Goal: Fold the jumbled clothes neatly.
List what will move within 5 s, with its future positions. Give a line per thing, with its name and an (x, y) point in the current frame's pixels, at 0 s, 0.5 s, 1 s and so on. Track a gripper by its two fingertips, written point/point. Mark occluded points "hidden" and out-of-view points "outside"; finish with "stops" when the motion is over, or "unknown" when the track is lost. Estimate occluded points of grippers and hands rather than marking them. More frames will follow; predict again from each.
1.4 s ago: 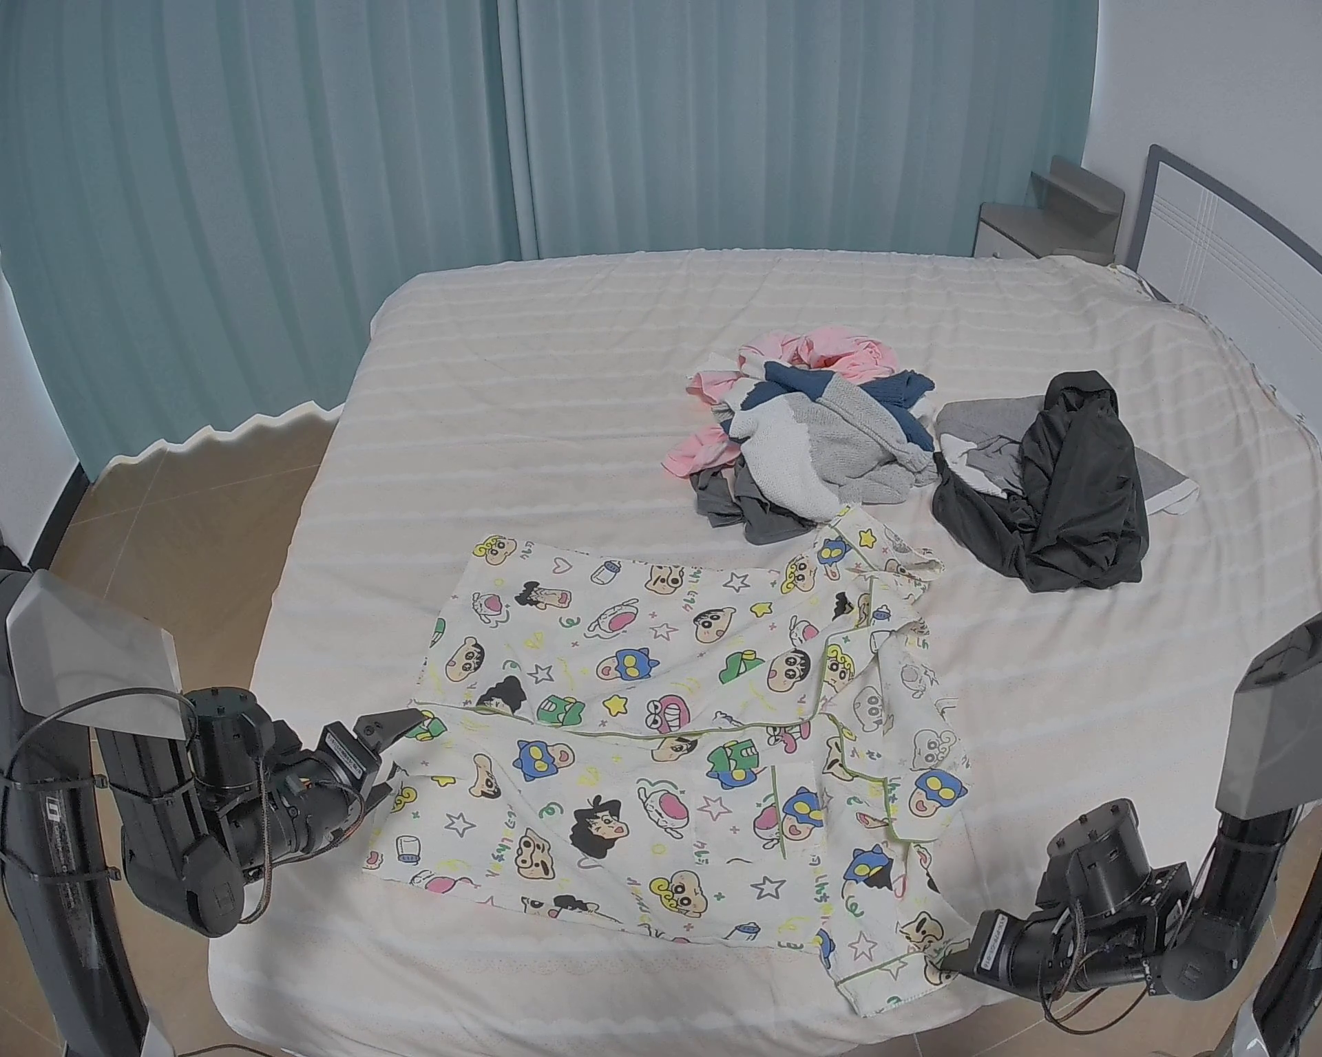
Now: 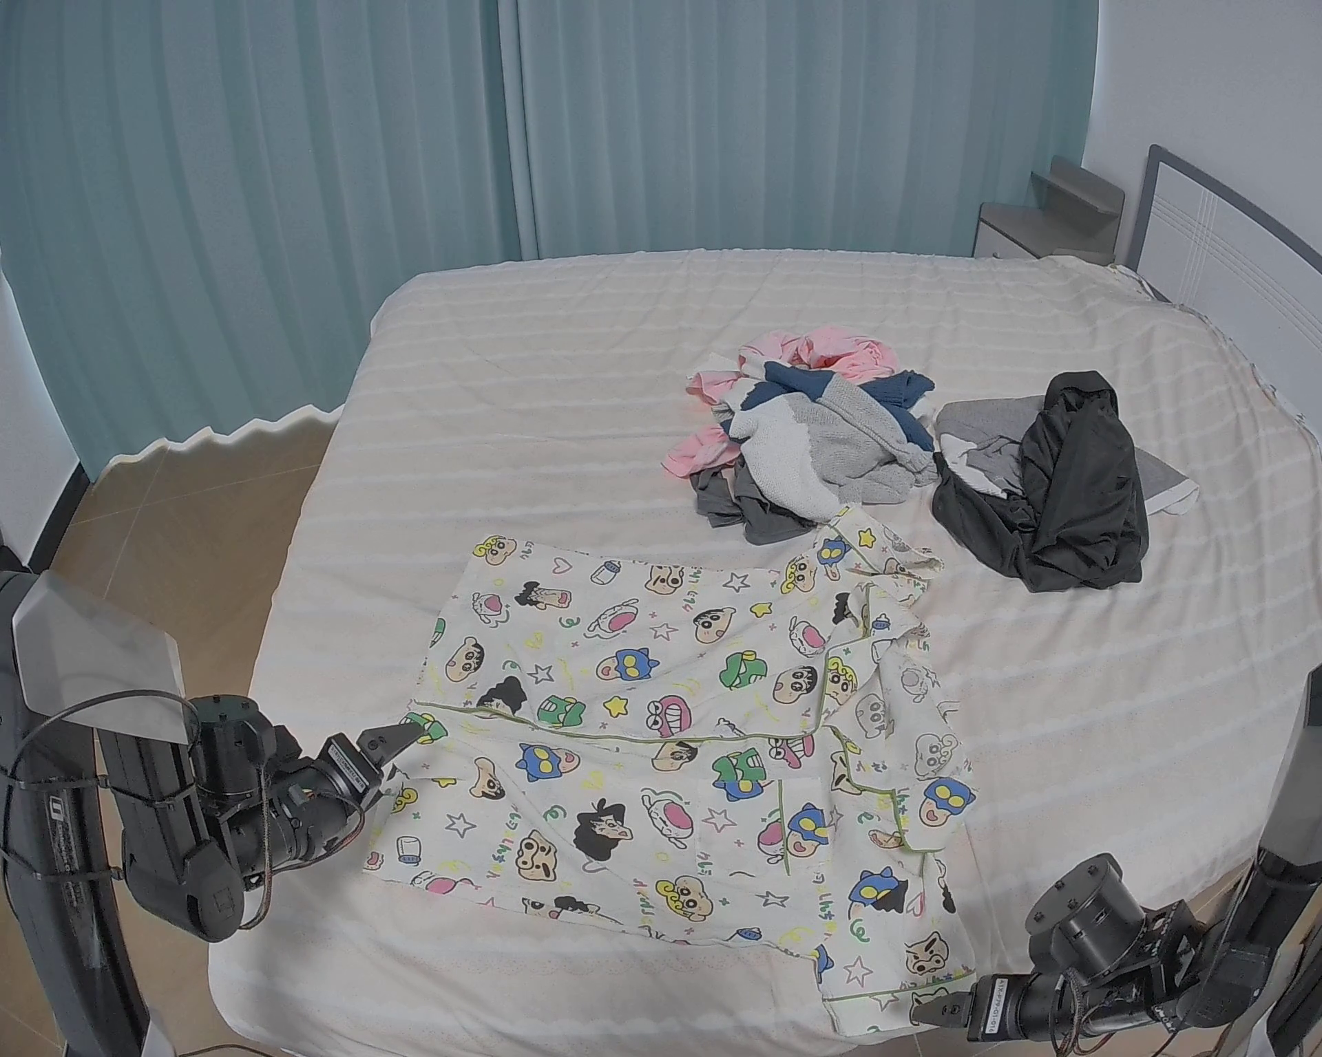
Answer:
white cartoon-print pajama shirt: (696, 749) (696, 749) (696, 749) (694, 753) (689, 760) (685, 767) (679, 775) stops
robot's left gripper: (375, 788)/(414, 728) (361, 853)/(421, 815) (379, 876)/(452, 845) (402, 854)/(406, 852) (383, 847)/(387, 846) (362, 912)/(366, 911) (358, 956)/(362, 955) (366, 949)/(370, 948) (368, 940)/(371, 939) stops
robot's right gripper: (915, 1005)/(1006, 1007) (943, 966)/(1029, 977) (947, 956)/(1030, 971) (947, 953)/(1030, 968) (953, 939)/(1033, 956) (952, 938)/(1031, 954) (952, 941)/(1031, 954) (941, 962)/(1030, 961) (912, 959)/(1001, 950) (874, 959)/(960, 947) (869, 959)/(952, 947)

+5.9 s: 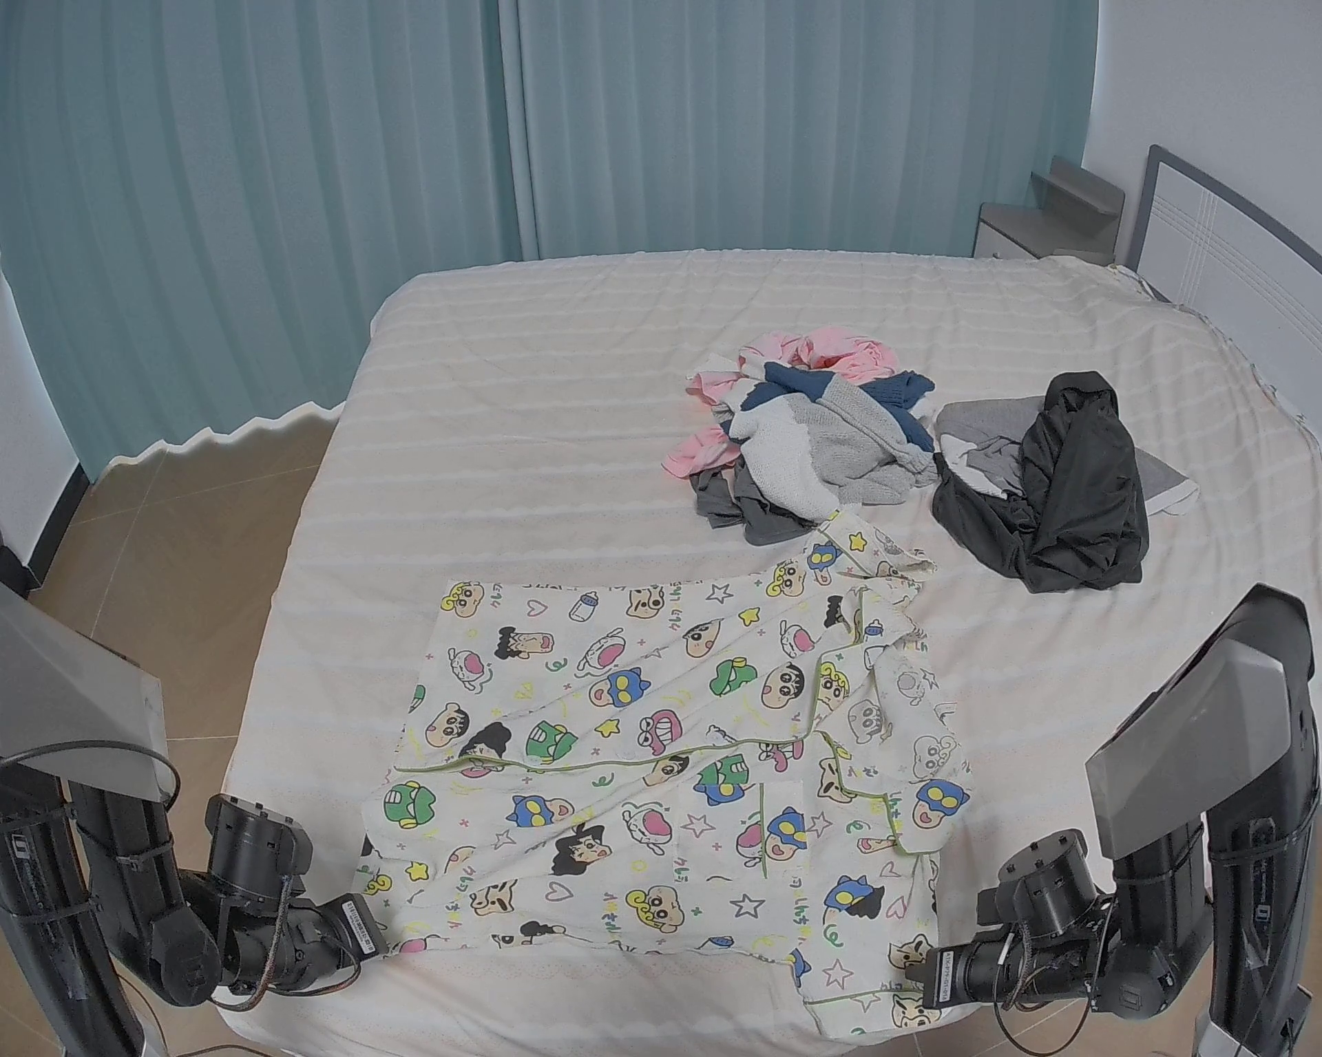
white cartoon-print pajama shirt: (678, 776) (679, 799) (680, 822) (682, 844) stops
robot's left gripper: (374, 941)/(378, 939) (384, 973)/(388, 972) (368, 1006)/(372, 1005) (351, 1051)/(355, 1051) (346, 1052)/(351, 1052) (353, 1017)/(357, 1017) (350, 1009)/(354, 1008) (344, 999)/(348, 998) stops
robot's right gripper: (909, 963)/(913, 962) (938, 972)/(942, 971) (969, 987)/(974, 986) (997, 1006)/(1001, 1004) (1018, 1017)/(1022, 1015) (970, 1026)/(1035, 1004) (894, 1016)/(981, 989) (877, 1022)/(966, 992) (853, 1009)/(943, 979) (853, 997)/(945, 971) (902, 983)/(907, 982)

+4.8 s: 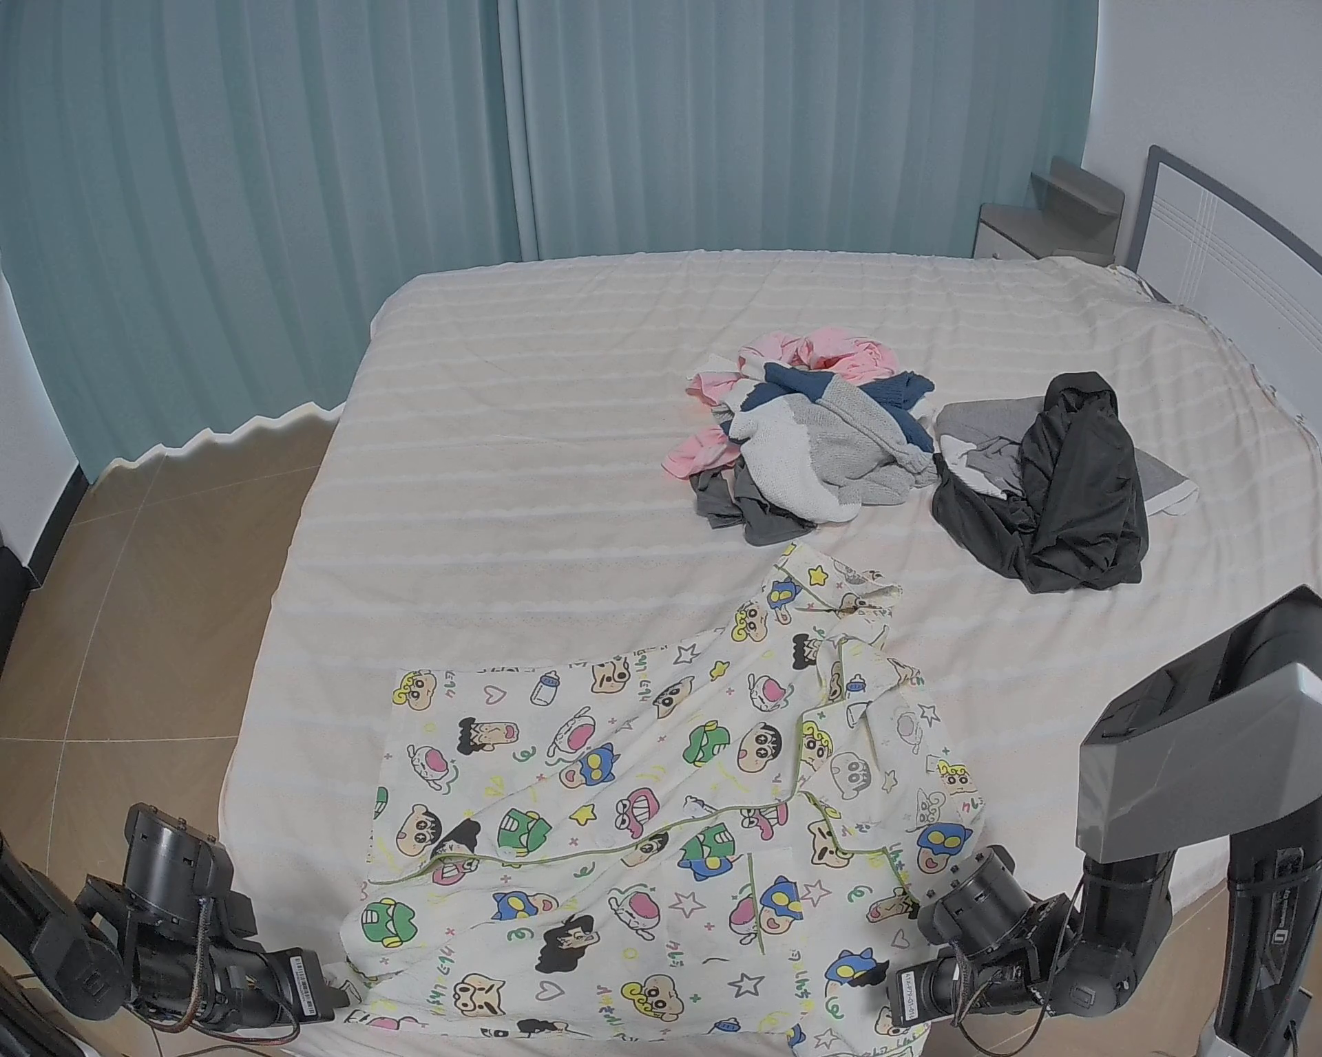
white cartoon-print pajama shirt: (680, 846) (682, 844) (682, 825) (682, 806) (682, 787) (682, 770) (680, 762) stops
robot's left gripper: (343, 1000)/(347, 1000) (344, 998)/(348, 998) (347, 935)/(350, 933) (345, 843)/(349, 841) (356, 783)/(359, 780) (362, 747)/(364, 744) (357, 735)/(359, 731) (367, 742)/(369, 739) (357, 782)/(393, 729) (298, 770)/(338, 691) (306, 866)/(323, 770)
robot's right gripper: (887, 979)/(911, 973) (913, 986)/(918, 985) (920, 962)/(924, 961) (937, 876)/(941, 876) (930, 811)/(934, 812) (928, 763)/(932, 765) (924, 737)/(927, 739) (931, 728)/(935, 730) (906, 712)/(950, 742) (962, 654)/(1016, 704) (921, 753)/(985, 790)

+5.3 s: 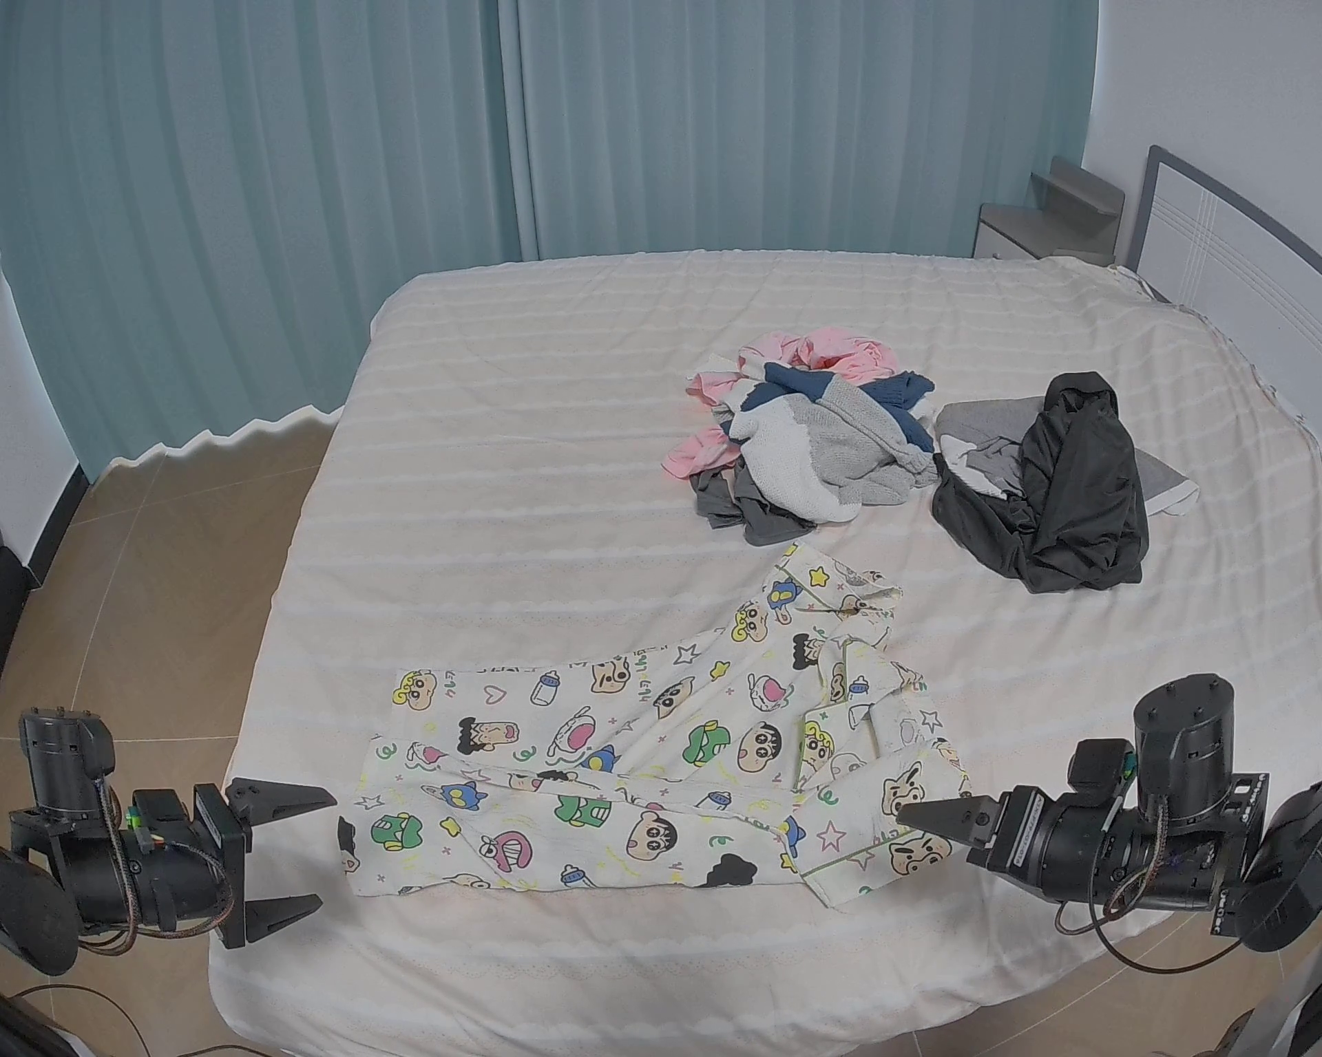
robot's left gripper: (314, 897)/(324, 800) (338, 941)/(342, 850) (338, 942)/(342, 851) (339, 943)/(347, 856) stops
robot's right gripper: (904, 803)/(970, 843) (868, 782)/(939, 829) (858, 799)/(931, 848) (821, 744)/(891, 801) (857, 683)/(914, 748) (827, 687)/(899, 732) (785, 808)/(881, 754) (780, 826)/(869, 761) (772, 828)/(859, 762) (813, 789)/(818, 785) (800, 762)/(805, 759)

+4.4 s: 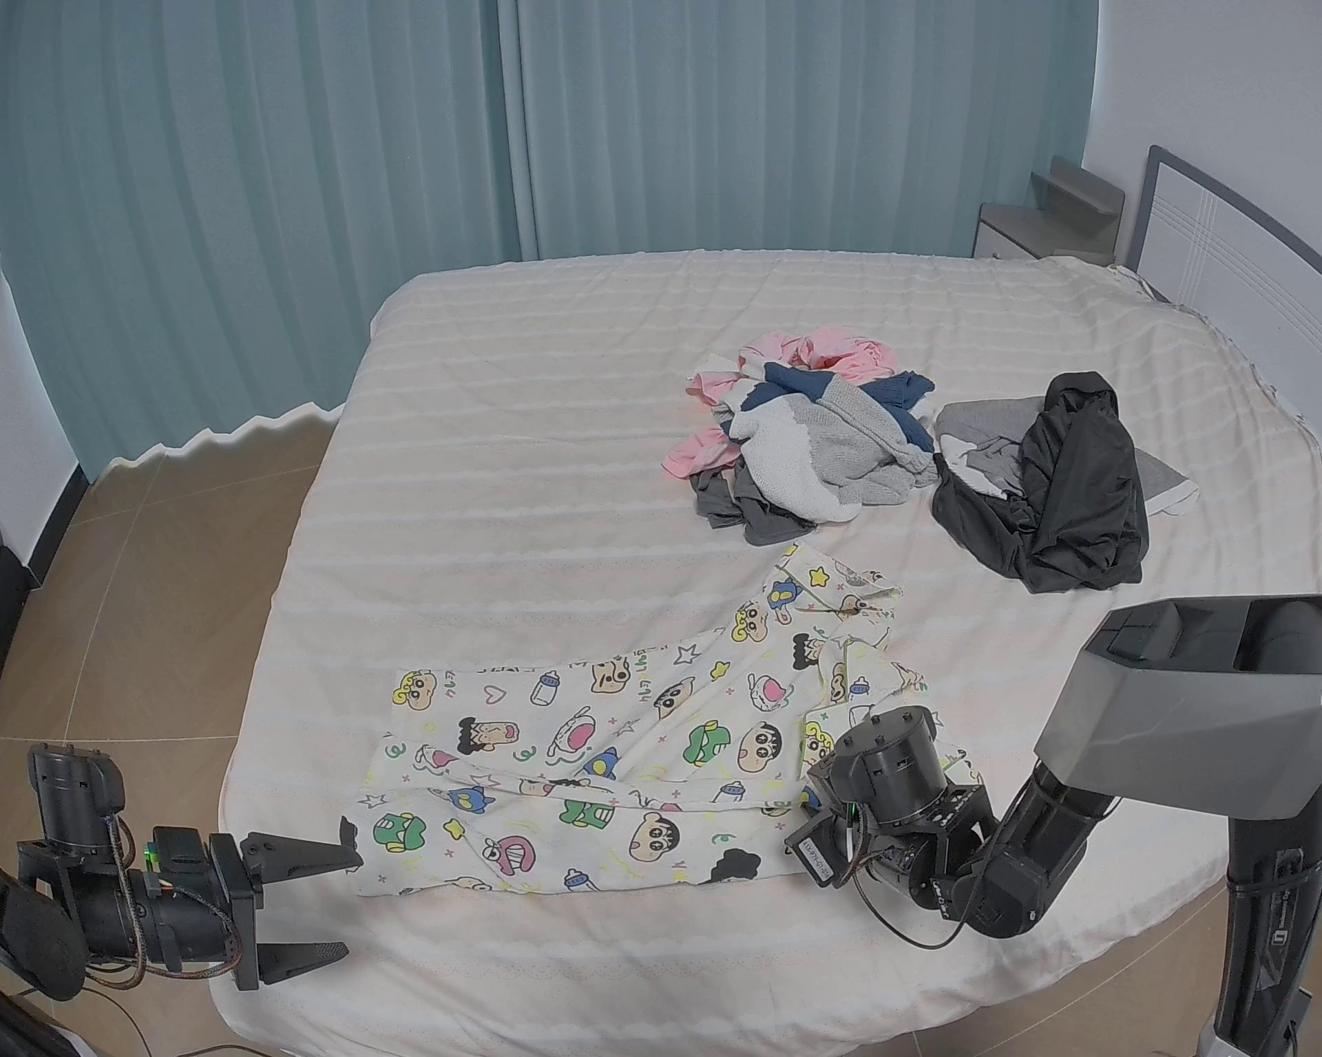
robot's right gripper: (806, 795)/(825, 781) (803, 766)/(807, 763) (787, 734)/(791, 731) (773, 743)/(802, 728) (767, 729)/(867, 721) (799, 725)/(882, 774) (848, 782)/(918, 841) (862, 770)/(925, 835) (885, 782)/(898, 797) (897, 792)/(900, 795) (917, 809)/(920, 811)

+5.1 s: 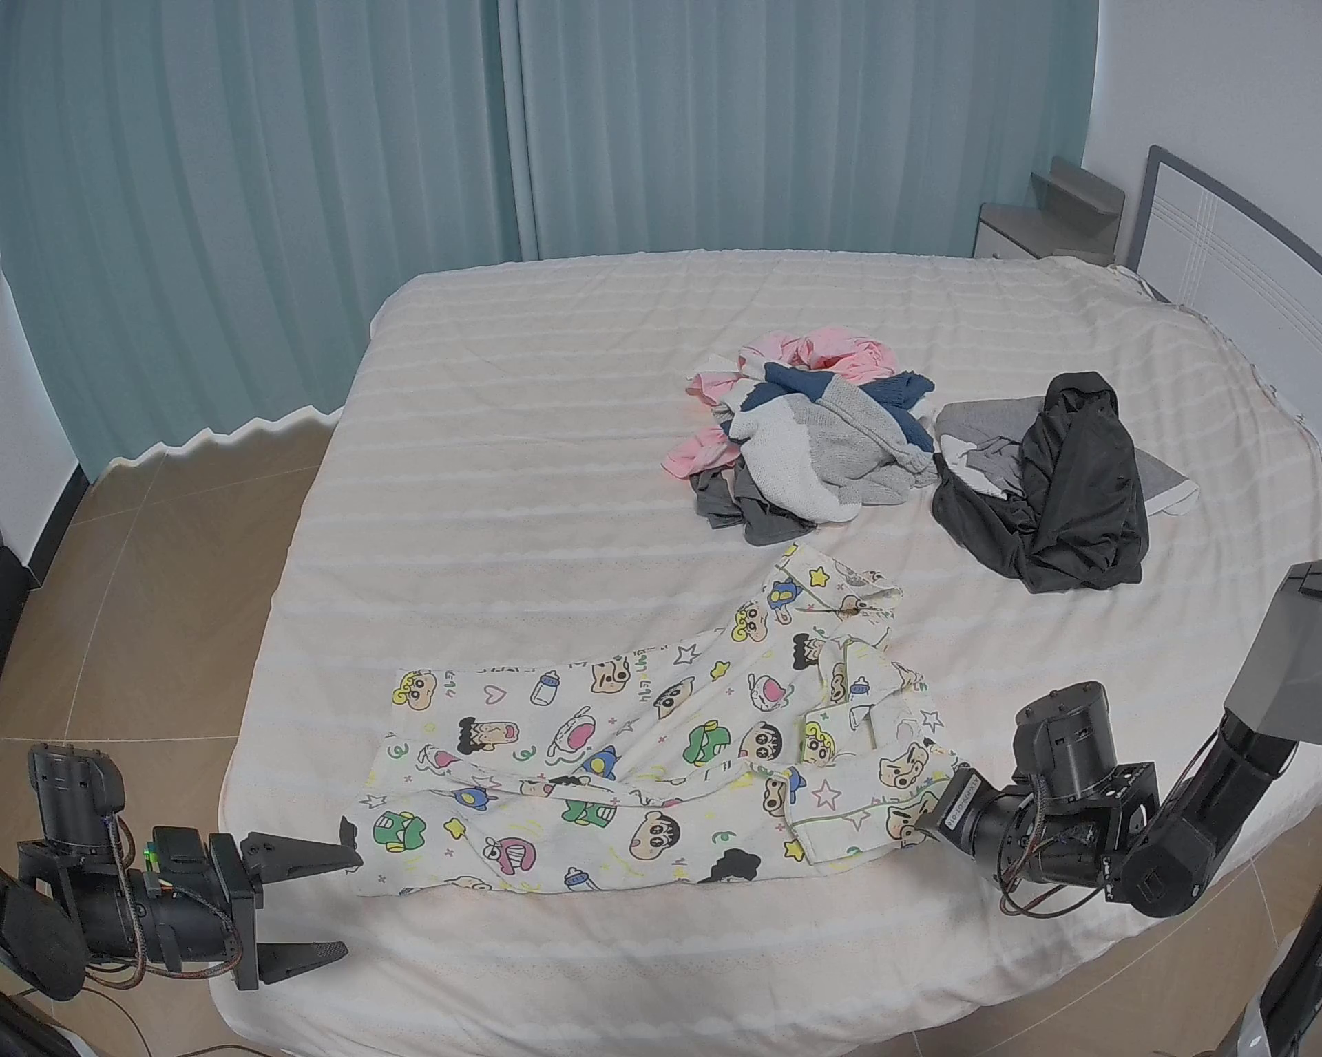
robot's left gripper: (341, 946)/(350, 860) (328, 932)/(340, 847) (267, 800)/(306, 735) (277, 775)/(352, 771) (335, 807)/(399, 806) (347, 831)/(406, 824) (352, 822)/(404, 808) (372, 831)/(375, 831) (357, 852)/(359, 852) (345, 869)/(347, 869) (350, 899)/(352, 899)
robot's right gripper: (918, 813)/(921, 816) (898, 799)/(965, 852) (985, 775)/(1059, 812) (1079, 754)/(1151, 771) (1128, 742)/(1197, 751) (1128, 747)/(1196, 755) (1122, 757)/(1191, 761) (1120, 758)/(1190, 762) (1112, 765)/(1181, 766) (1103, 780)/(1173, 777) (1099, 786)/(1168, 782)

